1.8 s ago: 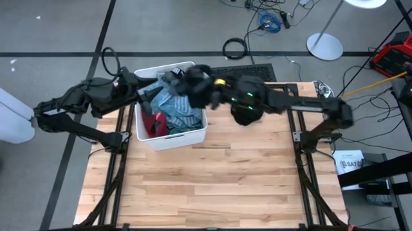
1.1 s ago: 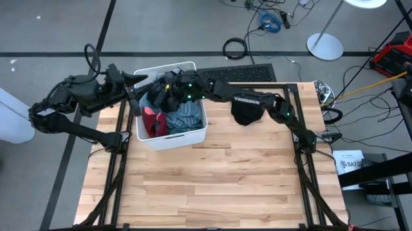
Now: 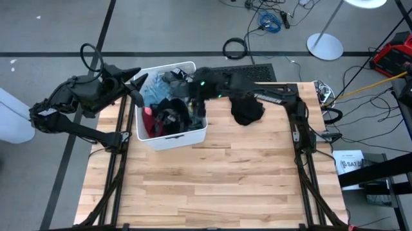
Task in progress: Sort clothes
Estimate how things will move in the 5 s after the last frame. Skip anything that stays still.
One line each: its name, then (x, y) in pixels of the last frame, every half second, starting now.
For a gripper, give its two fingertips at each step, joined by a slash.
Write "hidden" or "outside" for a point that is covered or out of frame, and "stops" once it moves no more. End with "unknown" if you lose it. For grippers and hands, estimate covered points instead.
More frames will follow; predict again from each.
black Puma boxer briefs: (247, 107) (247, 107) (247, 107) (247, 107) (247, 107) (247, 108) (248, 109) (248, 110) (245, 114) (242, 116) (249, 137)
robot's left gripper: (142, 68)/(148, 74) (143, 68)/(150, 74) (147, 72)/(154, 76) (161, 80)/(167, 85) (167, 86)/(173, 92) (168, 88)/(173, 94) (168, 89)/(173, 95) (168, 89)/(173, 95) (168, 89)/(173, 96) (174, 90)/(178, 97) (215, 115)/(212, 123)
robot's right gripper: (187, 102)/(188, 92) (228, 85)/(232, 77) (233, 94)/(238, 89) (235, 99)/(239, 95) (234, 99)/(234, 99) (231, 96)/(235, 93) (230, 98)/(237, 91) (231, 102)/(237, 98) (235, 105)/(235, 105) (242, 103)/(242, 103) (247, 124)/(247, 124)

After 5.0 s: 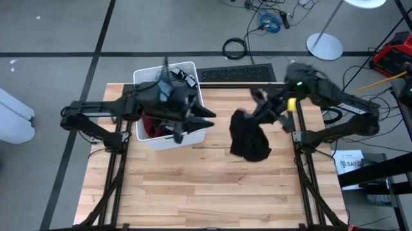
black Puma boxer briefs: (249, 137) (241, 143) (233, 148) (228, 142) (230, 146) (229, 144) (229, 143) (229, 143) (228, 141) (226, 136) (224, 130)
robot's left gripper: (215, 115)/(212, 123) (221, 127)/(219, 134) (210, 143)/(205, 150) (210, 143)/(204, 151) (212, 136)/(209, 144) (211, 139)/(208, 146) (212, 135)/(209, 143) (217, 137)/(215, 144) (219, 139)/(219, 140) (209, 122)/(209, 122) (208, 121)/(208, 121)
robot's right gripper: (247, 124)/(247, 124) (231, 150)/(231, 150) (235, 149)/(235, 149) (231, 133)/(231, 133) (231, 134)/(231, 134) (231, 133)/(231, 133) (231, 133)/(231, 133) (231, 132)/(230, 132) (230, 131)/(230, 131) (230, 128)/(229, 127) (231, 122)/(226, 117)

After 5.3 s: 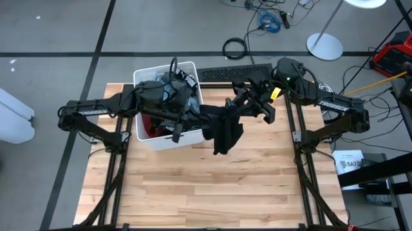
black Puma boxer briefs: (222, 127) (221, 125) (226, 130) (228, 130) (231, 129) (245, 137) (259, 143) (269, 134) (278, 129) (276, 128) (292, 136)
robot's left gripper: (208, 121)/(208, 121) (202, 106)/(202, 107) (202, 106)/(202, 106) (199, 116)/(199, 116) (200, 115)/(200, 116) (195, 119)/(196, 125) (210, 120)/(209, 128) (230, 110)/(229, 117) (237, 111)/(234, 115) (241, 109)/(239, 114) (247, 114)/(244, 118)
robot's right gripper: (230, 115)/(226, 111) (246, 120)/(242, 117) (250, 123)/(245, 120) (256, 119)/(253, 116) (267, 118)/(267, 118) (267, 119)/(267, 119) (270, 120)/(270, 120) (300, 109)/(300, 109) (300, 96)/(300, 96) (309, 98)/(309, 98) (310, 100)/(310, 99)

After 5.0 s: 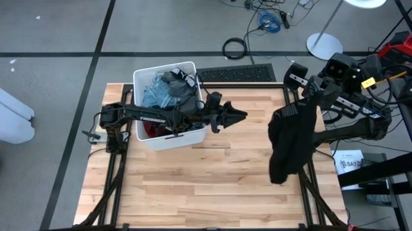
black Puma boxer briefs: (292, 136) (268, 125) (292, 133) (276, 131) (270, 131) (270, 132) (270, 133) (260, 130) (270, 128) (264, 124) (266, 123)
robot's left gripper: (247, 114)/(244, 118) (250, 118)/(248, 122) (251, 118)/(247, 121) (254, 118)/(250, 121) (253, 115)/(249, 118) (252, 116)/(248, 119) (246, 113)/(240, 117) (244, 115)/(237, 118) (244, 114)/(238, 117) (246, 114)/(240, 118) (252, 116)/(246, 119)
robot's right gripper: (310, 100)/(310, 99) (302, 97)/(301, 97) (313, 98)/(312, 98) (302, 97)/(302, 97) (302, 97)/(301, 97) (292, 96)/(291, 96) (293, 96)/(292, 96) (284, 90)/(283, 90) (291, 91)/(291, 90) (292, 90)/(291, 90) (294, 86)/(294, 86)

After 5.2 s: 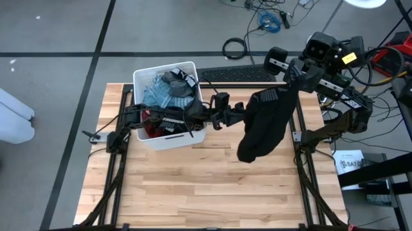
black Puma boxer briefs: (267, 123) (265, 123) (264, 125) (260, 122) (249, 126) (227, 136) (220, 138) (220, 136) (217, 135) (227, 126) (245, 112)
robot's left gripper: (252, 115)/(247, 118) (248, 111)/(243, 115) (243, 107)/(242, 108) (239, 105)/(239, 105) (228, 114)/(228, 114) (223, 124)/(223, 125) (224, 118)/(224, 119) (225, 115)/(225, 115) (226, 111)/(226, 111) (224, 120)/(224, 121) (219, 121)/(219, 125)
robot's right gripper: (293, 85)/(292, 85) (290, 86)/(290, 86) (289, 89)/(289, 89) (292, 90)/(292, 90) (267, 112)/(267, 112) (233, 119)/(233, 118) (223, 121)/(223, 120) (224, 131)/(220, 123) (218, 128)/(216, 122) (220, 126)/(220, 125) (243, 99)/(243, 99)

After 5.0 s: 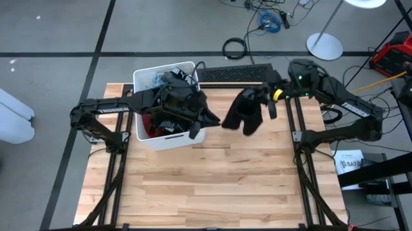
black Puma boxer briefs: (245, 112) (241, 135) (226, 153) (240, 116) (242, 132) (240, 145) (241, 146) (241, 146) (241, 146) (241, 146) (234, 147)
robot's left gripper: (219, 121)/(219, 125) (204, 88)/(205, 92) (203, 94)/(204, 98) (204, 91)/(205, 95) (204, 94)/(205, 98) (204, 92)/(205, 97) (204, 92)/(205, 96) (204, 92)/(205, 97) (204, 96)/(205, 101) (204, 100)/(204, 104) (200, 99)/(200, 103)
robot's right gripper: (243, 99)/(243, 99) (238, 131)/(238, 131) (230, 133)/(230, 133) (245, 95)/(245, 95) (236, 138)/(236, 138) (245, 139)/(246, 139) (243, 145)/(246, 139) (241, 138)/(245, 131) (248, 137)/(257, 136) (239, 147)/(248, 144) (238, 151)/(241, 149)

